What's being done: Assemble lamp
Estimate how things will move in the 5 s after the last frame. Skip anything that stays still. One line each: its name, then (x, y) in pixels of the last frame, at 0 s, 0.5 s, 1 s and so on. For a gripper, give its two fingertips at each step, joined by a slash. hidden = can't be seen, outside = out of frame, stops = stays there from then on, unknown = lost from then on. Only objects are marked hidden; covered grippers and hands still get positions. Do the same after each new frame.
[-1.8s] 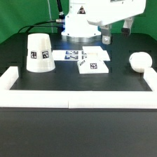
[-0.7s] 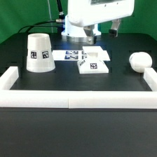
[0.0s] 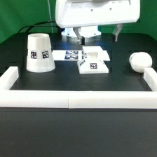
white lamp base: (93, 61) (93, 61) (93, 61) (93, 61) (93, 62) (94, 62) (94, 62) (97, 66) (102, 72) (113, 80) (131, 84)
gripper: (85, 44)/(110, 41) (80, 43)/(105, 40) (79, 44)/(104, 42) (78, 49)/(102, 47) (80, 51)/(103, 48) (84, 53)/(106, 50) (86, 52)/(104, 50) (87, 53)/(104, 51) (93, 62)/(113, 59) (102, 69)/(124, 67) (118, 72)/(142, 70)

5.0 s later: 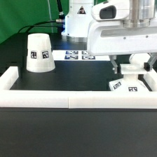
white lamp base: (131, 84) (135, 85) (137, 85) stops
gripper: (118, 72)/(142, 70) (128, 74)/(152, 72) (121, 65)/(150, 63) (118, 52)/(145, 50) (130, 49)/(155, 47) (132, 50)/(156, 48) (131, 54)/(155, 51) (129, 52)/(153, 50) (131, 52)/(154, 51) (129, 53)/(152, 52) (129, 58)/(152, 57)

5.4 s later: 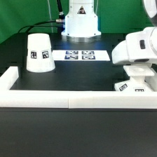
white lamp bulb: (141, 62) (140, 60) (140, 59) (137, 48) (134, 34) (135, 31) (134, 30) (134, 33) (135, 31) (139, 33) (143, 34)
gripper: (129, 64)/(152, 62) (129, 66)/(151, 64) (131, 65)/(149, 64) (128, 52)/(147, 50) (122, 33)/(143, 32) (124, 37)/(145, 35) (124, 31)/(147, 29) (124, 31)/(146, 29) (124, 27)/(146, 26) (129, 26)/(150, 26) (134, 29)/(155, 29)

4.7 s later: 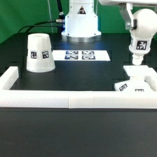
white lamp bulb: (143, 33) (143, 35) (144, 39) (144, 43) (143, 48) (141, 49) stops
gripper: (134, 28)/(154, 28) (135, 30)/(155, 30) (133, 35)/(153, 35) (135, 38)/(156, 37) (134, 43)/(154, 42) (131, 44)/(153, 43) (130, 38)/(154, 37) (130, 36)/(154, 35) (128, 39)/(152, 37) (129, 42)/(153, 37) (130, 45)/(155, 39)

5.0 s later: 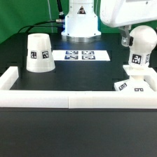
gripper: (130, 45)/(155, 39) (133, 45)/(153, 41) (132, 45)/(155, 42) (130, 43)/outside (130, 42)/(156, 46) (132, 40)/outside (127, 42)/outside (124, 44)/outside (130, 47)/outside (137, 48)/(154, 40) (139, 49)/(149, 41)

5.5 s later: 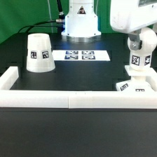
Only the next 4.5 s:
gripper: (139, 48)/(150, 41) (132, 46)/(156, 43) (130, 45)/outside (130, 43)/outside (135, 42)/(155, 48) (135, 42)/outside (132, 43)/outside (130, 45)/outside (133, 47)/outside (135, 49)/(156, 42)

